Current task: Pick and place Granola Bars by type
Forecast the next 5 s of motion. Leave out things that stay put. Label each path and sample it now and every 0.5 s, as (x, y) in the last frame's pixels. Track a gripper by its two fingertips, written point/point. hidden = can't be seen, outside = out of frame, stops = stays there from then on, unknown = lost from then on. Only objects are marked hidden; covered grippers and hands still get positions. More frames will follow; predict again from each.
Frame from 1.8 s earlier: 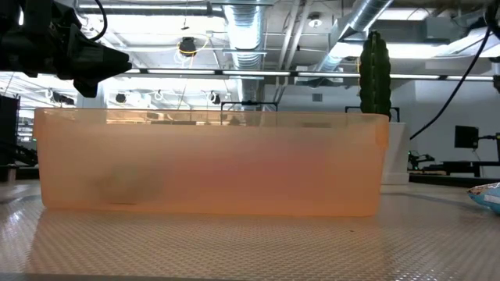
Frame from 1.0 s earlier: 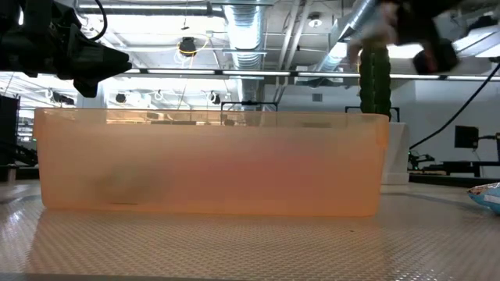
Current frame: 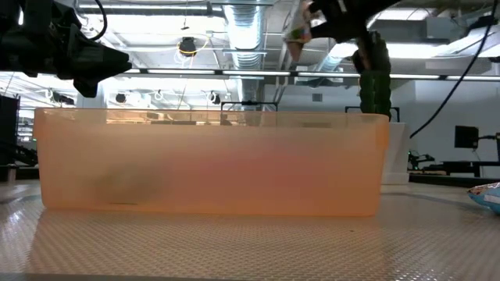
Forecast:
green and orange granola bar: (298, 31) (221, 15) (207, 19) (215, 35) (213, 73) (200, 106) (197, 132) (158, 179) (148, 190) stops
robot's right gripper: (285, 33)/(288, 39) (211, 7)/(214, 14) (196, 11)/(199, 18) (208, 32)/(212, 38) (199, 78)/(203, 84) (192, 114)/(197, 119) (191, 113)/(200, 122) (192, 116)/(203, 126) (184, 106)/(194, 117) (207, 26)/(214, 39) outside

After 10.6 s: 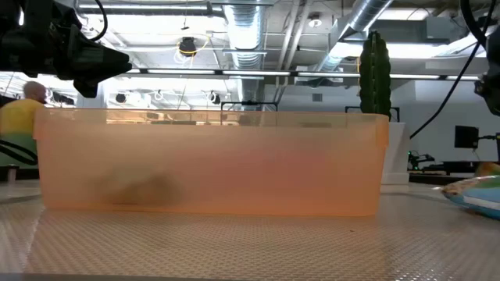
blue and orange granola bar: (478, 197) (446, 82) hidden hidden hidden (270, 22) (260, 53) (253, 82) (246, 110) (237, 143) (227, 179)
green and orange granola bar: (487, 176) (466, 195) (457, 203) stops
robot's right gripper: outside outside outside outside outside (257, 34)/(260, 40) (238, 45)/(241, 50) (211, 86)/(216, 91) (220, 113)/(225, 117) (226, 120)/(234, 127) (226, 120)/(236, 129)

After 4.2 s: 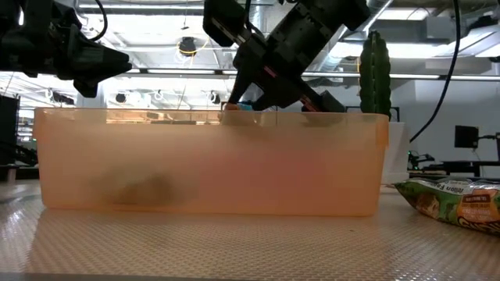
blue and orange granola bar: (243, 122) (233, 157) (223, 193) stops
robot's right gripper: (225, 120)/(230, 124) (226, 120)/(236, 129) (220, 115)/(230, 124) (252, 69)/(261, 78) (374, 70)/(396, 88) (475, 85)/outside outside (492, 201)/outside outside outside (441, 102)/(447, 106)

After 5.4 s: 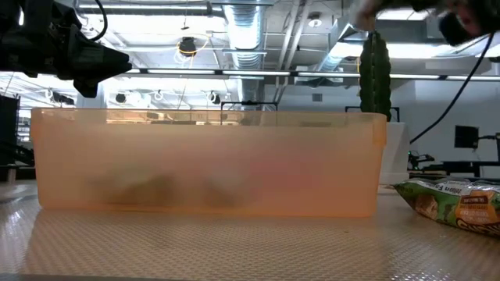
pale blue granola bar: (367, 12) (340, 2) (294, 6) (260, 10) (267, 63) (284, 134) (283, 152) (270, 173) (262, 186) stops
robot's right gripper: (361, 8)/(364, 13) outside (291, 1)/(293, 5) (245, 3)/(246, 8) (255, 70)/(258, 73) (259, 134)/(262, 138) (260, 146)/(265, 150) (258, 145)/(267, 152) (255, 106)/(263, 114) outside outside

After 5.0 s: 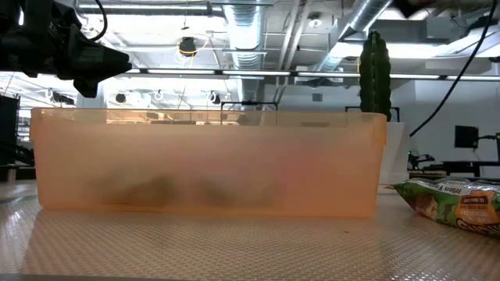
green and orange granola bar: (455, 204) (455, 204) (455, 204) (455, 204) (455, 204) (455, 204) (456, 205) (456, 157) (456, 109) (455, 61) (418, 37)
robot's right gripper: outside (440, 43)/(455, 48) (459, 55)/(474, 58) (472, 84)/outside (459, 120)/outside (433, 179)/outside (432, 194)/(470, 212) (451, 203)/(453, 203) (461, 180)/(461, 180) (433, 83)/(433, 83) outside

